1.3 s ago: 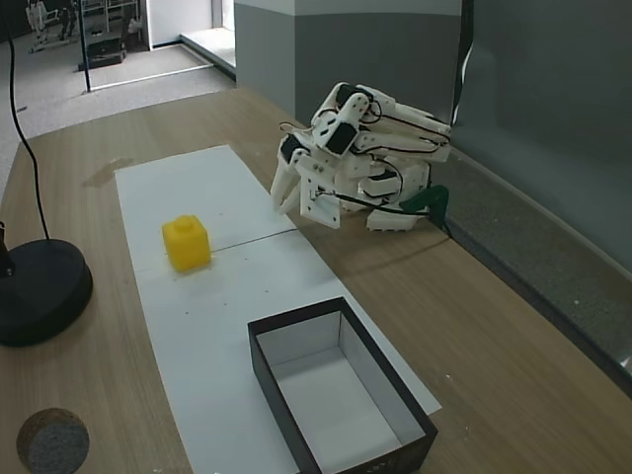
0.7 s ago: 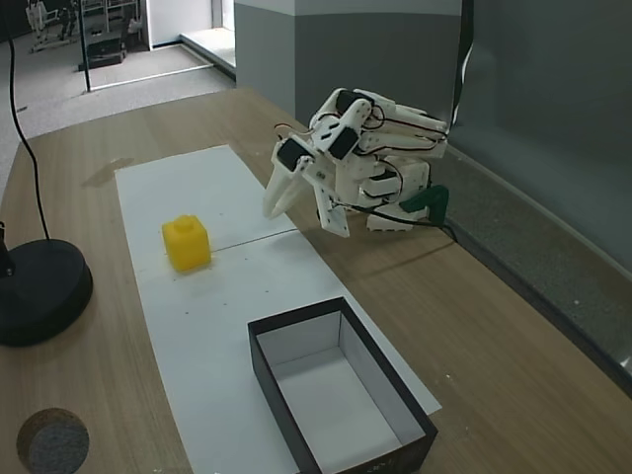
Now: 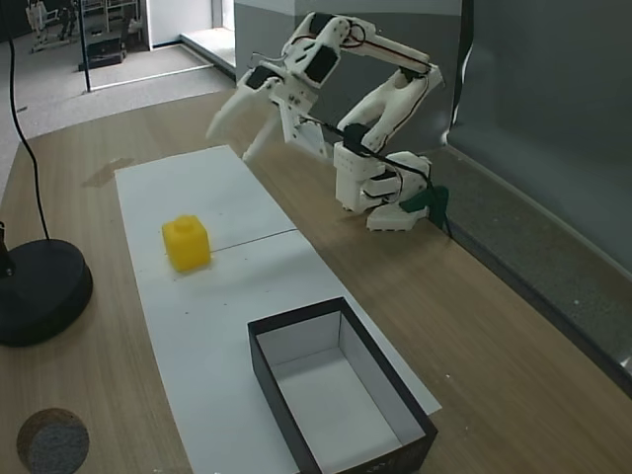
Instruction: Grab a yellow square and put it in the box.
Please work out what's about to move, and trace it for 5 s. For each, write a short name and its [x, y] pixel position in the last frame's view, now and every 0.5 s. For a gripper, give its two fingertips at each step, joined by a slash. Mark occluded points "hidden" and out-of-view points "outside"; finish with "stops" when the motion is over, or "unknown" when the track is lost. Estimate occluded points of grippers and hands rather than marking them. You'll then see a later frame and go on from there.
yellow cube: [187, 244] [187, 244] [187, 244] [209, 235] [266, 214] [323, 193] [360, 239] [359, 349] [361, 407] [373, 432] [373, 432]
gripper: [244, 166]/[212, 151] [216, 213]/[173, 218] [216, 229]/[173, 238] [212, 241]/[170, 250] [209, 247]/[184, 254] [217, 168]/[192, 161] [382, 256]/[393, 265] [374, 350]/[382, 370] [368, 333]/[373, 360] [287, 98]/[286, 98] [283, 94]/[283, 94]

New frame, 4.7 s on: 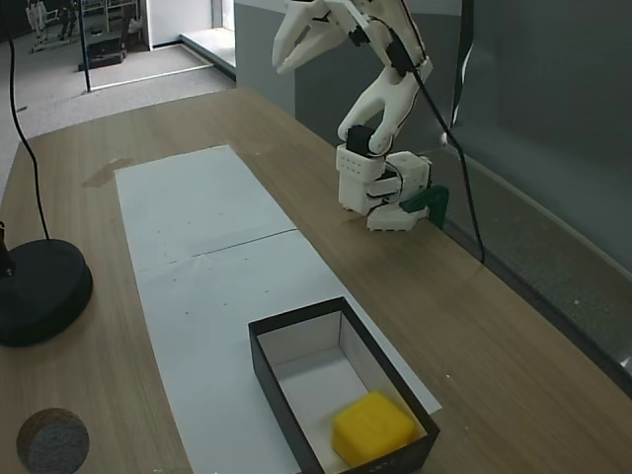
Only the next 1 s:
gripper: [281, 73]/[281, 73] [269, 99]/[269, 99] [247, 184]/[247, 184]

